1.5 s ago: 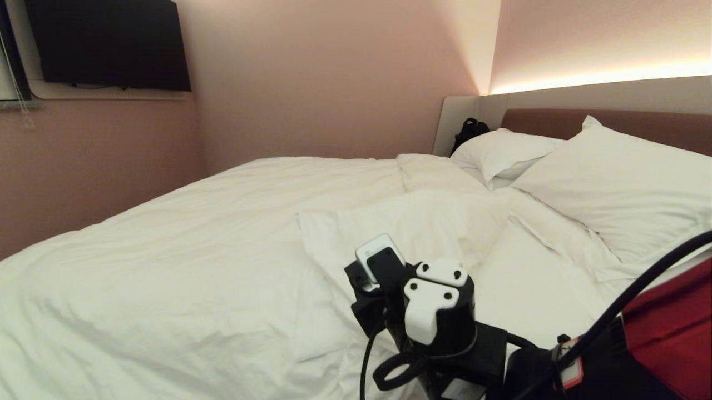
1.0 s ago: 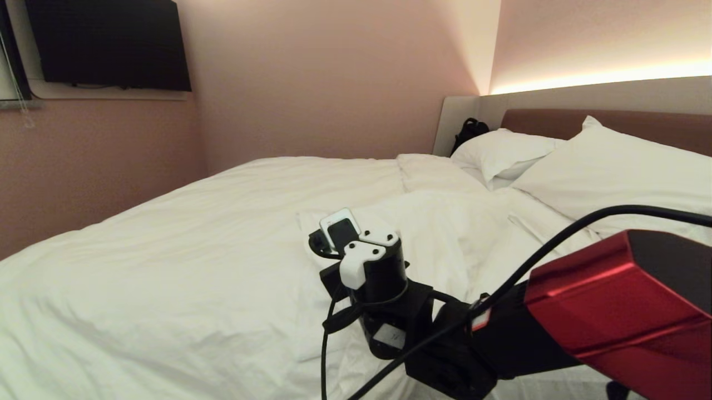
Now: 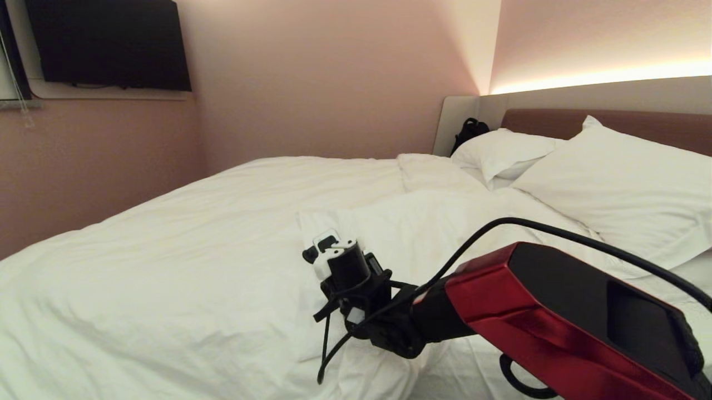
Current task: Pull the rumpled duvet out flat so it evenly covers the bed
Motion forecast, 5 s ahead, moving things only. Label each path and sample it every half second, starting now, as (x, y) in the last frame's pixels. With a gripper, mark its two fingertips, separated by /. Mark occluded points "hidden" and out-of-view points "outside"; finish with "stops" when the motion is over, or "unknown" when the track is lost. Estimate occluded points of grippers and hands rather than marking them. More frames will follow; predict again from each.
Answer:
robot's right gripper: (351, 261)/(351, 261) (351, 270)/(351, 270) (341, 276)/(355, 266) (331, 283)/(360, 263) (325, 288)/(359, 264) (343, 286)/(377, 263) (360, 280)/(379, 268) (371, 273)/(372, 272) (393, 287)/(394, 287) (429, 300)/(430, 299) (443, 300)/(444, 300)

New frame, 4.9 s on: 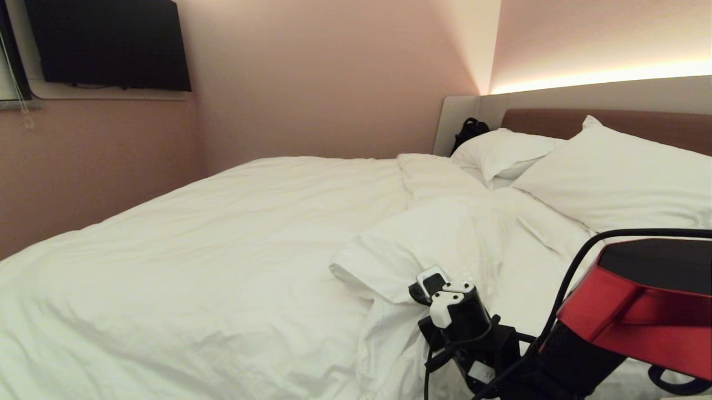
robot's right gripper: (443, 301)/(444, 300) (448, 301)/(449, 300) (452, 304)/(469, 297) (460, 317)/(499, 302) (491, 327)/(545, 308) (514, 293)/(583, 277) (549, 221)/(616, 213) (575, 135)/(575, 135) (508, 133)/(509, 133) (466, 130)/(466, 130) (434, 167)/(434, 167)

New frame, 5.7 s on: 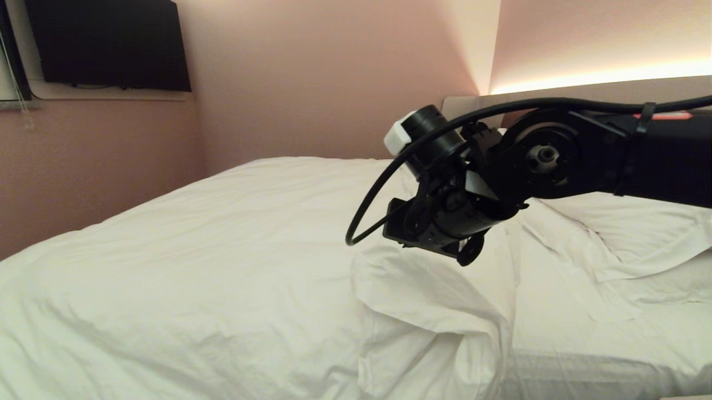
robot's right gripper: (406, 240)/(406, 240) (388, 249)/(388, 249) (373, 258)/(373, 258) (365, 260)/(373, 260) (353, 271)/(388, 268) (348, 280)/(391, 270) (351, 284)/(394, 270) (361, 281)/(404, 269) (371, 274)/(392, 269) (381, 266)/(382, 266) (406, 261)/(407, 261)

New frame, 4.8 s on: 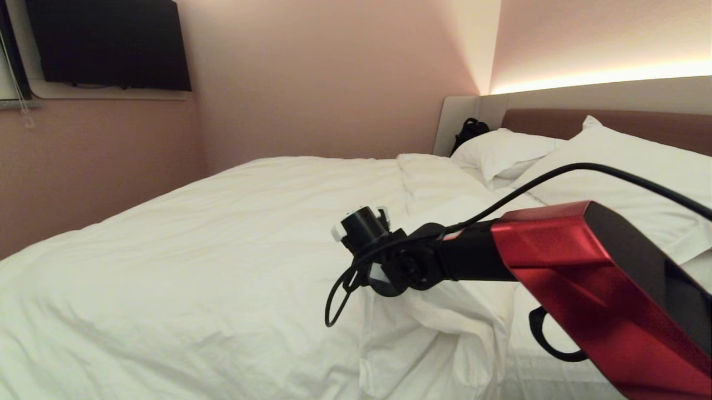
white duvet: (286, 289) (292, 289) (307, 289) (325, 290) (336, 292) (340, 293) (343, 293) (344, 293) (345, 293) (345, 293) (339, 293)
robot's right gripper: (389, 259)/(390, 259) (451, 255)/(452, 255) (557, 264)/(558, 264) (637, 294)/(638, 294) (697, 325)/(698, 325) outside outside outside outside outside outside

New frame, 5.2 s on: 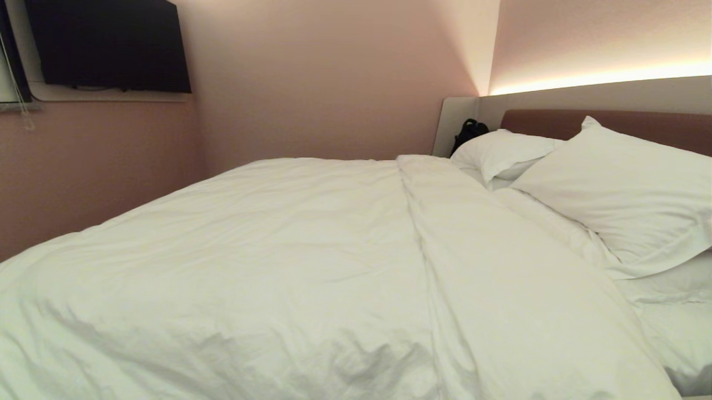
robot's right gripper: outside outside outside outside (692, 325)/(692, 325) (649, 296)/(649, 296) (630, 306)/(631, 306) (640, 346)/(640, 346) (640, 373)/(641, 373) (636, 385)/(636, 385) (635, 368)/(636, 368)

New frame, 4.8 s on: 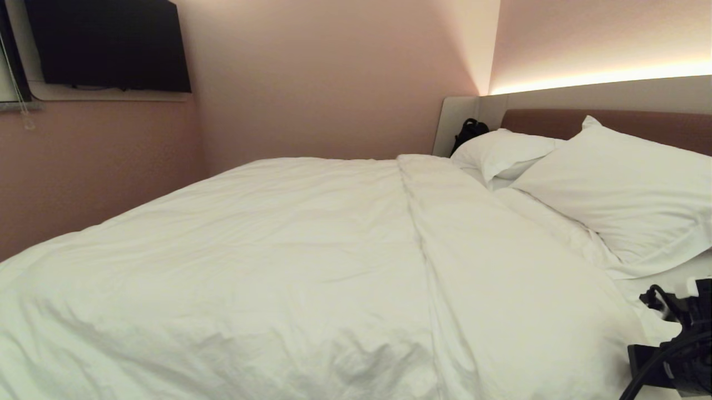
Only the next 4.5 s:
robot's right gripper: (634, 370)/(635, 370) (645, 372)/(645, 372) (652, 372)/(652, 372) (643, 361)/(643, 361) (622, 375)/(623, 375) (615, 397)/(615, 397) outside outside outside outside

